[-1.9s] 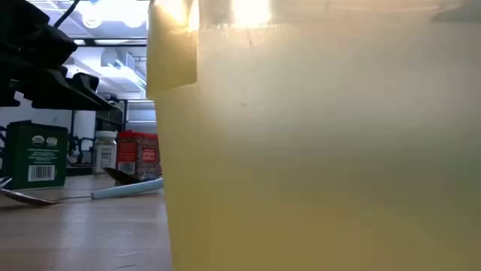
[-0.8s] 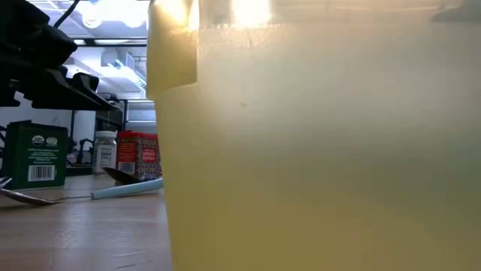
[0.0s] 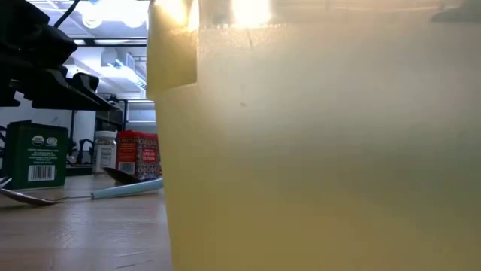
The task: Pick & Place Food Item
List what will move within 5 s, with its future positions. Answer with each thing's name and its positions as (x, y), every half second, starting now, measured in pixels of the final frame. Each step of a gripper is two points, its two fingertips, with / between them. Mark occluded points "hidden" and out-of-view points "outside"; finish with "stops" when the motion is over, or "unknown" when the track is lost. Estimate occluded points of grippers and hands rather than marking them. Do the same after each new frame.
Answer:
robot's right gripper: outside/(460, 10) outside outside (378, 11)/(374, 20) (381, 60)/(383, 61) (378, 87)/(385, 87) (375, 113)/(391, 108) (387, 123)/(405, 115) (373, 148)/(390, 139) (371, 161)/(380, 149) (382, 166)/(378, 156)

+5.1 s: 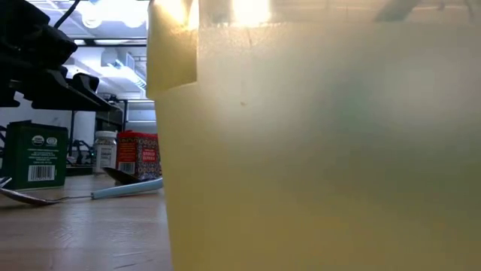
robot's right gripper: (380, 167)/(375, 157) (387, 176)/(379, 165) (389, 184)/(383, 172) (387, 181)/(385, 173) (385, 176)/(385, 174) (383, 173)/(383, 173) (378, 162)/(378, 162) (360, 136)/(360, 136) (353, 104)/(353, 104) (371, 60)/(371, 60) (441, 84)/(441, 84)

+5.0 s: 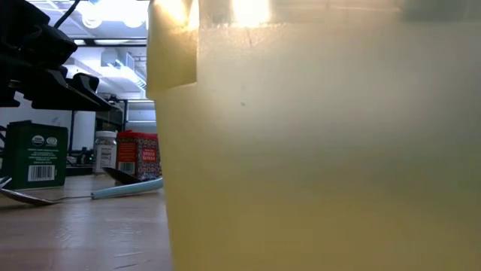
robot's right gripper: (441, 84)/(441, 84) (479, 128)/(479, 128) outside (471, 145)/outside (454, 138)/(471, 142) (367, 99)/(377, 106) (314, 112)/(327, 116) (294, 149)/(308, 147) (304, 171)/(319, 169) (306, 183)/(321, 181) (311, 182)/(318, 181)

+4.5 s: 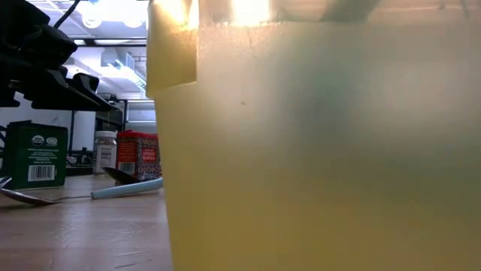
robot's right gripper: (306, 183)/(321, 181) (311, 182)/(318, 181) (314, 179)/(314, 179) (310, 165)/(310, 165) (306, 113)/(306, 113) (367, 84)/(367, 84) (442, 124)/(442, 124) (448, 154)/(448, 154) (436, 155)/(443, 159) (427, 152)/(440, 160) (415, 121)/(424, 134)

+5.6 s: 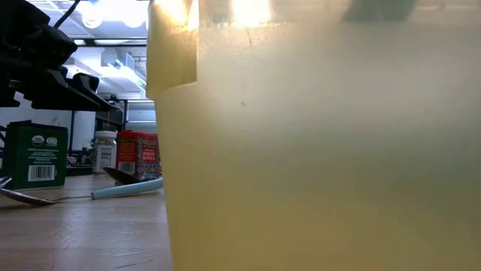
robot's left gripper: (109, 108)/(98, 108) (109, 108)/(98, 108) (109, 108)/(98, 108) (109, 108)/(98, 108) (109, 108)/(98, 108) (109, 108)/(98, 108) (111, 108)/(100, 109) (120, 67)/(114, 57) (144, 76)/(147, 69) (152, 124)/(159, 122) (152, 146)/(158, 147)
robot's right gripper: (326, 55)/(335, 66) (276, 53)/(282, 65) (290, 47)/(296, 57) (300, 46)/(306, 56) stops

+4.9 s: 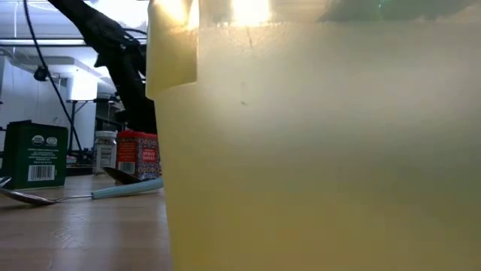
robot's left gripper: (152, 145)/(158, 146) (149, 158)/(154, 162) (145, 158)/(151, 163) (144, 167)/(147, 169) (151, 168)/(151, 168) (167, 168)/(167, 168) (190, 160)/(190, 160) (216, 145)/(216, 145) (250, 136)/(250, 136) (303, 137)/(303, 137) (309, 143)/(309, 143)

